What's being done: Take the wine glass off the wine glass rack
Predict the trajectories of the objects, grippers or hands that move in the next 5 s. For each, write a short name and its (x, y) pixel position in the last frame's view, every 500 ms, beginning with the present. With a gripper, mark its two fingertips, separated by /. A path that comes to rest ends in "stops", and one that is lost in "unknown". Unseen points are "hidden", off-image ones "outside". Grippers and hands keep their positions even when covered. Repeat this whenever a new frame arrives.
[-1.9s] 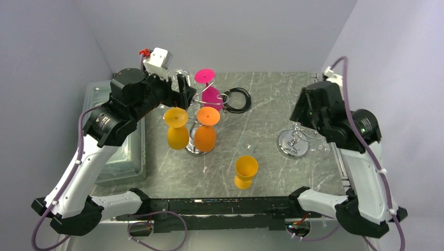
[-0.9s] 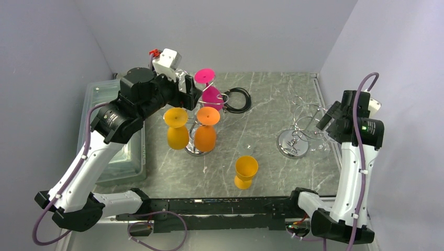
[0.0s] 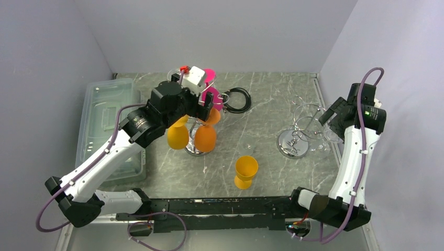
clear wine glass: (325, 141) (325, 141) (325, 141) (325, 141) (326, 141) (327, 140) (330, 140) (332, 142) (331, 145) (325, 147) (317, 148)
robot's right gripper: (325, 125)/(344, 141) (326, 125)/(344, 141) (324, 125)/(340, 140) (324, 126)/(339, 142) (324, 128)/(337, 141) (327, 126)/(340, 140) (329, 128)/(343, 142) (332, 131)/(346, 146) (331, 135)/(345, 149) (324, 138)/(338, 153) (319, 138)/(334, 151)

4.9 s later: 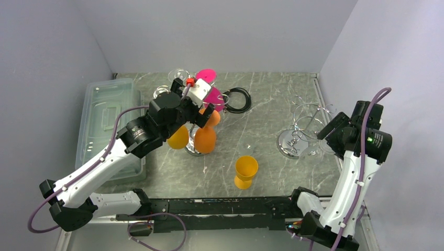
clear wine glass: (319, 148) (311, 148) (302, 148) (290, 144) (286, 127) (282, 116) (282, 113) stops
robot's left gripper: (190, 92)/(210, 107) (189, 87)/(211, 103) (191, 84)/(213, 99) (205, 80)/(226, 97) (228, 84)/(244, 103) (251, 98)/(262, 117) (268, 108)/(277, 127) (269, 105)/(279, 123) (273, 106)/(284, 125) (276, 104)/(287, 121) (279, 106)/(287, 117)
robot's right gripper: (320, 138)/(335, 152) (315, 137)/(330, 149) (305, 134)/(321, 144) (291, 130)/(307, 138) (281, 118)/(297, 125) (277, 105)/(293, 113) stops

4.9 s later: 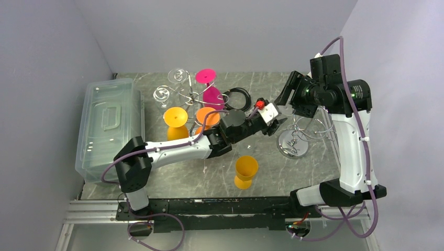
clear wine glass: (282, 112) (283, 112) (285, 110) (282, 106) (263, 100) (240, 80) (226, 61) (232, 58) (235, 59) (238, 58) (245, 46)
robot's left gripper: (279, 106)/(287, 119) (283, 107)/(287, 112) (287, 109)/(287, 110) (286, 100)/(287, 100) (271, 83)/(271, 83) (232, 64)/(233, 63) (220, 41)/(221, 41) (224, 42)/(224, 41) (227, 44)/(227, 44) (228, 42)/(228, 41) (226, 50)/(233, 33)
robot's right gripper: (276, 103)/(292, 111) (276, 103)/(292, 111) (278, 102)/(294, 110) (277, 87)/(296, 99) (284, 74)/(302, 81) (271, 73)/(286, 77) (261, 73)/(272, 74) (253, 75)/(259, 74) (247, 71)/(252, 71) (249, 68)/(250, 68) (254, 63)/(254, 63)

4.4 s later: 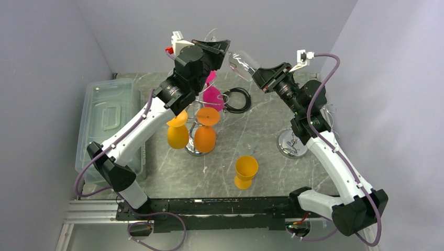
clear wine glass: (237, 59) (245, 48) (254, 34) (255, 47) (259, 72) (259, 91) (261, 99) (260, 107) stops
robot's left gripper: (228, 43)/(228, 42) (227, 48)/(232, 35) (225, 51)/(237, 34) (215, 42)/(235, 34) (190, 44)/(214, 49) (182, 63)/(206, 71) (172, 68)/(198, 77) (173, 70)/(198, 78) (174, 70)/(199, 79) (176, 71)/(201, 79) (178, 71)/(203, 80)
robot's right gripper: (248, 68)/(250, 68) (252, 64)/(253, 64) (268, 48)/(269, 48) (270, 53)/(271, 54) (272, 76)/(273, 77) (271, 91)/(272, 91) (272, 97)/(272, 97) (269, 105)/(270, 105) (267, 108)/(269, 108) (264, 106)/(271, 106) (262, 101)/(274, 101)

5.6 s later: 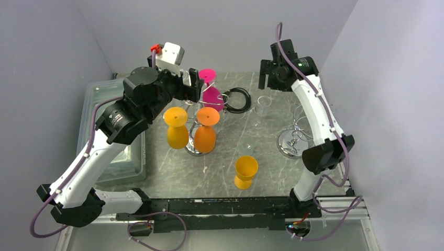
chrome wire glass rack: (303, 128) (303, 128) (303, 128) (303, 128) (303, 128) (303, 127) (303, 122) (303, 107) (305, 103) (307, 99) (309, 95)
robot's left gripper: (178, 72)/(203, 80) (179, 74)/(204, 82) (182, 77)/(206, 86) stops
robot's right gripper: (263, 88)/(282, 90) (285, 77)/(308, 84) (311, 105)/(329, 113) (316, 112)/(329, 119) (314, 108)/(321, 111) (318, 111)/(320, 112) (317, 99)/(319, 100) (318, 85)/(320, 86) (322, 76)/(325, 77) (324, 73)/(326, 74) (327, 62)/(341, 72)

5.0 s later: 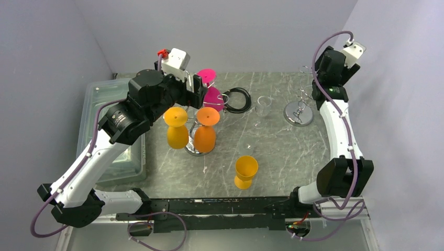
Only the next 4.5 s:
robot's left gripper: (183, 79)/(207, 88) (183, 75)/(207, 83) (199, 99)/(222, 113) (197, 107)/(221, 120) (200, 110)/(223, 122) (198, 110)/(222, 121) (199, 112)/(219, 121) (201, 112)/(220, 121) (198, 112)/(217, 121) (193, 112)/(212, 121)
robot's right gripper: (326, 63)/(342, 74) (321, 73)/(341, 88) (291, 78)/(312, 89) (289, 80)/(310, 91) (289, 82)/(310, 93) stops

